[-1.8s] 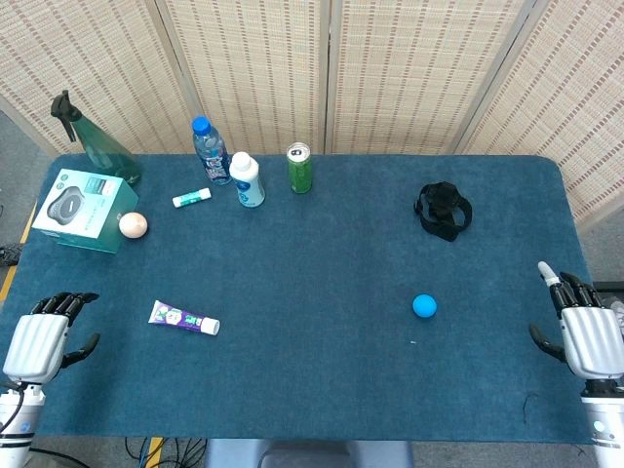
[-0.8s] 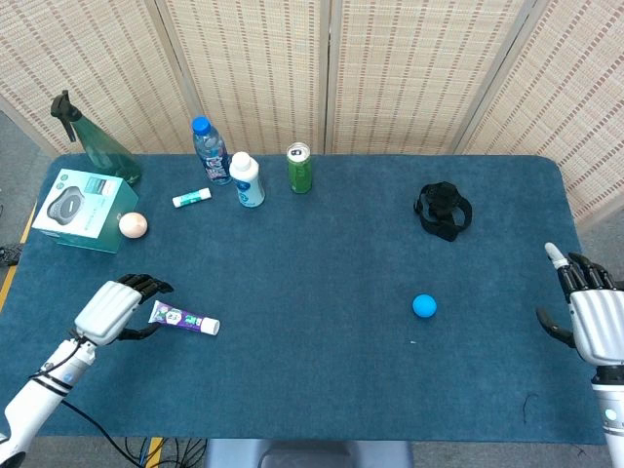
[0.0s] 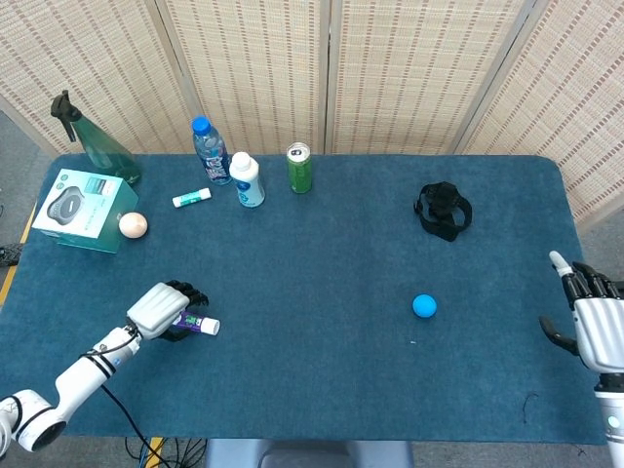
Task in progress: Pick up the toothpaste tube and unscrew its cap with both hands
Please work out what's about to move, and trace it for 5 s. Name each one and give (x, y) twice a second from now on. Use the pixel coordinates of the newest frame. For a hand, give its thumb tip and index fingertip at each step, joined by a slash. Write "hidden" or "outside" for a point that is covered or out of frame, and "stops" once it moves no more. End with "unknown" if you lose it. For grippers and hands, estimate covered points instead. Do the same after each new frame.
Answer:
purple toothpaste tube with white cap: (183, 319) (183, 319) (184, 320) (185, 322) (189, 322) (201, 319) (224, 326) (246, 327) (258, 324) (261, 326) (263, 327)
left robot hand: (190, 331)/(207, 304) (190, 332)/(202, 308) (191, 332)/(199, 312) (194, 331)/(199, 314) (197, 328)/(199, 312) (205, 321)/(204, 306) (228, 329)/(226, 313) (251, 330)/(251, 314) (262, 326)/(263, 309) (265, 328)/(266, 311) (266, 329)/(266, 312)
right robot hand: (542, 318)/(552, 254) (544, 319)/(555, 255) (546, 320)/(559, 257) (548, 321)/(561, 257) (537, 317)/(547, 254) (501, 308)/(500, 245) (428, 310)/(403, 254) (362, 325)/(321, 287) (326, 332)/(282, 305) (314, 327)/(276, 307) (305, 324)/(274, 308)

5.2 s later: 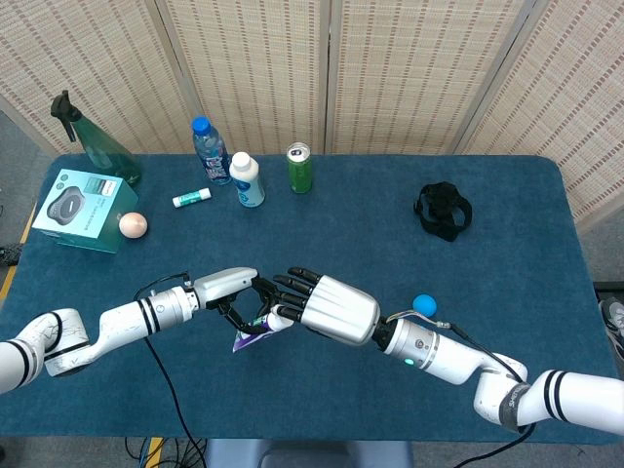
purple toothpaste tube with white cap: (264, 327) (265, 328) (262, 329) (262, 330) (265, 330) (268, 330) (260, 323) (252, 314) (250, 307) stops
left robot hand: (266, 329)/(265, 312) (268, 330)/(267, 313) (267, 331)/(266, 313) (266, 329)/(266, 312) (268, 328)/(268, 310) (268, 327)/(269, 307) (263, 321)/(264, 304) (257, 313)/(260, 297) (254, 305)/(256, 289) (251, 299)/(252, 283) (250, 302)/(250, 286)
right robot hand: (301, 324)/(273, 309) (296, 324)/(271, 311) (294, 325)/(270, 311) (292, 323)/(270, 309) (290, 318)/(268, 304) (288, 315)/(266, 300) (289, 314)/(269, 299) (290, 309)/(274, 299) (292, 304)/(275, 293) (294, 305)/(280, 292) (311, 309)/(293, 294)

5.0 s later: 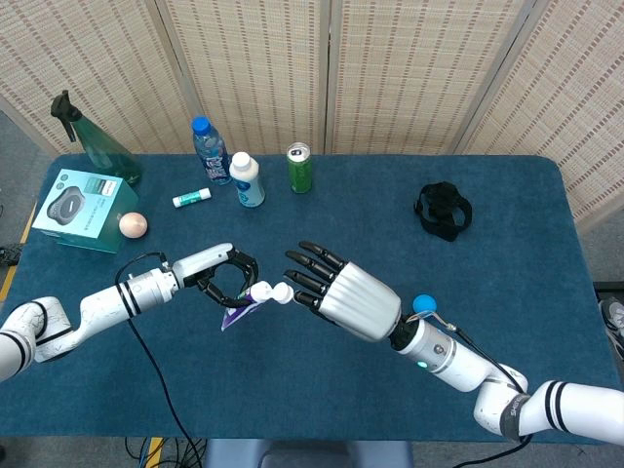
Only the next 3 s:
purple toothpaste tube with white cap: (248, 303) (244, 301) (234, 295) (234, 299) stops
left robot hand: (250, 302)/(250, 286) (246, 305)/(246, 290) (236, 298)/(239, 285) (220, 285)/(235, 258) (168, 273)/(177, 241) (109, 303)/(110, 270) (86, 331)/(86, 299)
right robot hand: (311, 309)/(293, 294) (347, 291)/(332, 276) (372, 284)/(359, 269) (407, 272)/(396, 255) (488, 271)/(476, 236) (534, 304)/(526, 257) (547, 329)/(543, 280)

